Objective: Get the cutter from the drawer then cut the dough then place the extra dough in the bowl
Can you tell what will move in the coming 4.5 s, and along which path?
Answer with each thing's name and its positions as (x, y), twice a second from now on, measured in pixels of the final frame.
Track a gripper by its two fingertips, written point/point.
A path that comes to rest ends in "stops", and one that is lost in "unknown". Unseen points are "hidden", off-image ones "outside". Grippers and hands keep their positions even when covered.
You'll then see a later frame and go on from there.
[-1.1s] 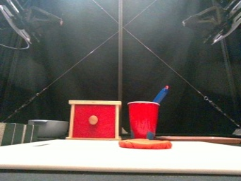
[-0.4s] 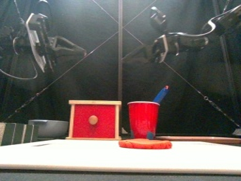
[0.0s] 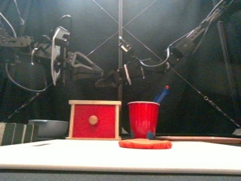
left gripper: (103, 72)/(102, 74) (104, 77)/(103, 81) (105, 86)/(96, 99) (101, 105)/(90, 121) (100, 114)/(89, 129) (103, 117)/(93, 131) (102, 119)/(95, 128) (102, 119)/(96, 127) (102, 119)/(95, 128) (100, 120)/(93, 129)
right gripper: (95, 84)/(96, 86) (91, 99)/(92, 100) stops

